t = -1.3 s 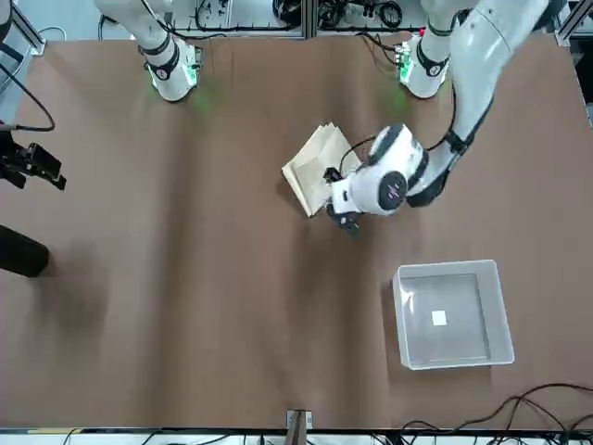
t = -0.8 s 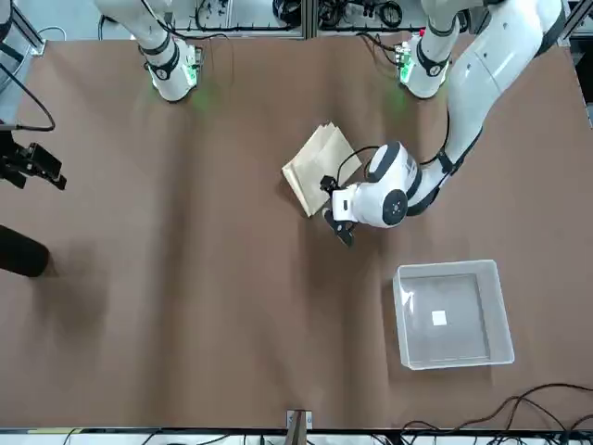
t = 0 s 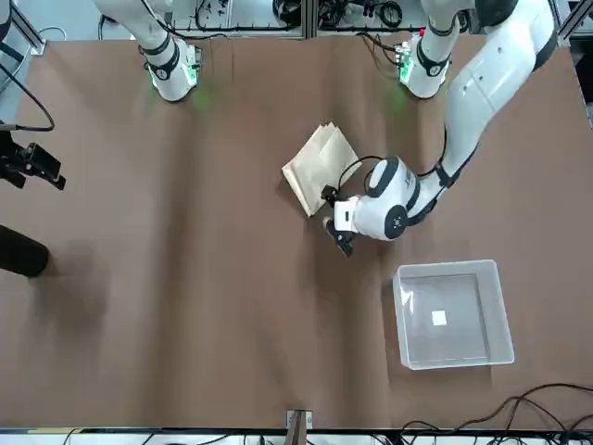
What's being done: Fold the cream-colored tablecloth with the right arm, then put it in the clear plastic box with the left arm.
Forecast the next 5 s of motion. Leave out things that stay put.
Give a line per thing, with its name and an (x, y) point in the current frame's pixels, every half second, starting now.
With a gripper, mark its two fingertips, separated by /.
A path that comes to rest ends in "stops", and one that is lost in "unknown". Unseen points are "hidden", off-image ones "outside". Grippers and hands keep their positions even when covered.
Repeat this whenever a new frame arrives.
cream-colored tablecloth: (321, 168) (321, 168) (321, 168) (317, 160) (327, 156) (347, 167) (378, 184) (420, 208) (444, 230) (449, 249) (452, 265)
right gripper: (325, 222)/(334, 218) (314, 213)/(321, 206) (310, 208)/(315, 203) (309, 204)/(312, 201) (313, 200)/(317, 197) (333, 205)/(337, 202) (364, 215)/(368, 212) (407, 232)/(411, 228) (432, 247)/(436, 243) (436, 264)/(440, 261) (441, 280)/(445, 276)

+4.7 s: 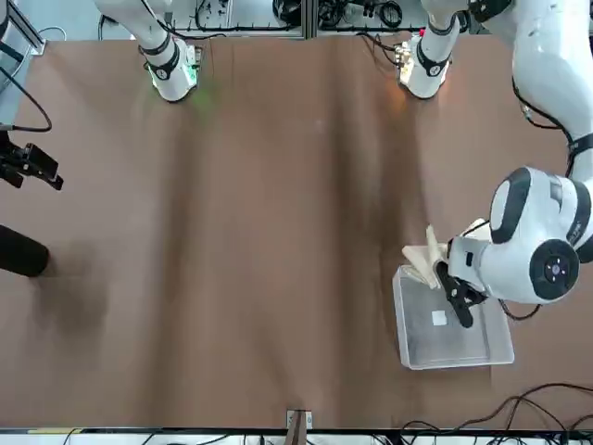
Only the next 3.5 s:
cream-colored tablecloth: (450, 255) (453, 272) (451, 288) (448, 305) (446, 314) stops
left gripper: (60, 189)/(19, 187) (60, 189)/(19, 187) (60, 189)/(19, 187) (60, 189)/(19, 187) (59, 189)/(19, 187) (57, 189)/(17, 187) (53, 186)/(9, 185) (30, 151)/(0, 148)
right gripper: (438, 270)/(442, 266) (443, 286)/(447, 283) (438, 294)/(446, 286) (441, 304)/(451, 291) (465, 294)/(486, 289) (501, 235)/(545, 243) (499, 186)/(542, 190) (488, 175)/(529, 178)

